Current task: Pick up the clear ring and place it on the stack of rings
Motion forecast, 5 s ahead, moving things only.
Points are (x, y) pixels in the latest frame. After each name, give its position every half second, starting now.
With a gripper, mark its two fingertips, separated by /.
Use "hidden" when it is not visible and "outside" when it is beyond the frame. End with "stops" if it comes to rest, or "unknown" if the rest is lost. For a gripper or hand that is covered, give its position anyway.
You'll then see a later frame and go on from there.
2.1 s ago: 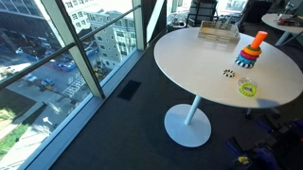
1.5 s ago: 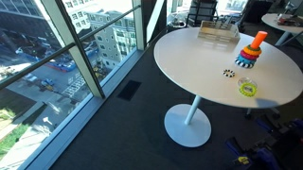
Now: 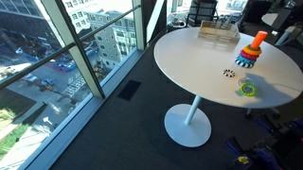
gripper: (292, 40)/(273, 43) (286, 46)/(267, 49) (285, 52)/(266, 55) (280, 62)/(263, 66) (281, 67)/(262, 70) (275, 70)/(257, 72) (267, 73)/(250, 75) (263, 78)/(246, 81) (262, 80)/(246, 83) (262, 82)/(248, 84) (257, 84)/(252, 85)

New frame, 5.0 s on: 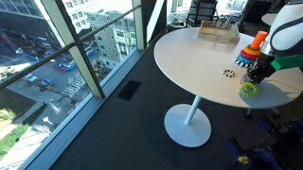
clear ring: (247, 83) (249, 77) (254, 64) (259, 51) (264, 38) (269, 28) (273, 27) (270, 26) (268, 25) (266, 26) (265, 28)
gripper: (257, 84)/(252, 85) (257, 78)/(252, 79) (261, 69)/(256, 69) (270, 56)/(265, 56) (274, 40)/(269, 41) (280, 29)/(274, 30) (284, 29)/(277, 30) (281, 30)/(275, 30) (278, 28)/(272, 27) (277, 27)/(271, 27) (275, 31)/(269, 30)

